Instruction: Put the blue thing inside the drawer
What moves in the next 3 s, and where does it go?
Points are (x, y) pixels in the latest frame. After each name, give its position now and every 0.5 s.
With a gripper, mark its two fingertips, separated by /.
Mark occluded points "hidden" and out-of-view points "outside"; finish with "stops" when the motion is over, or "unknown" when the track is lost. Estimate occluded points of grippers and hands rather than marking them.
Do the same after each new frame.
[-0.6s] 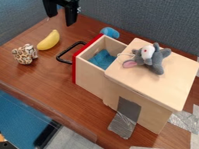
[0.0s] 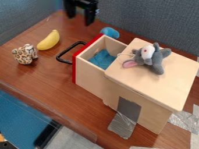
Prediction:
blue plush toy: (109, 35) (110, 35) (110, 35) (111, 32) (107, 23) (106, 30) (109, 50)
black robot gripper: (71, 17)/(89, 24) (84, 25)/(100, 31) (96, 32)/(111, 38) (100, 31)/(108, 36) (95, 25)/(102, 29) (93, 33)/(101, 37) (95, 50)/(104, 57)

